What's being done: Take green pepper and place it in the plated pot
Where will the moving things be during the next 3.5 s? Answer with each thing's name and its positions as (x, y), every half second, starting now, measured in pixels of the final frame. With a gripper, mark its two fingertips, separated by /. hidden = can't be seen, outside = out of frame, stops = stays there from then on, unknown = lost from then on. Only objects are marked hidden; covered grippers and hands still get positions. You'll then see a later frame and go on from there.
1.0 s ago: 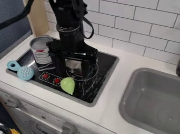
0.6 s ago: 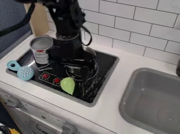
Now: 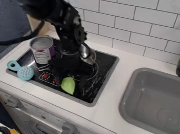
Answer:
green pepper: (68, 85) (74, 88) (75, 88) (81, 53) (80, 50) (82, 55) (83, 60) (84, 64)
black robot gripper: (58, 84)/(82, 88) (64, 91)/(83, 94) (65, 91)/(83, 95) (72, 57)/(90, 61) (71, 54)/(88, 57) (71, 55)/(89, 58) (71, 56)/(90, 59) (71, 57)/(91, 60)

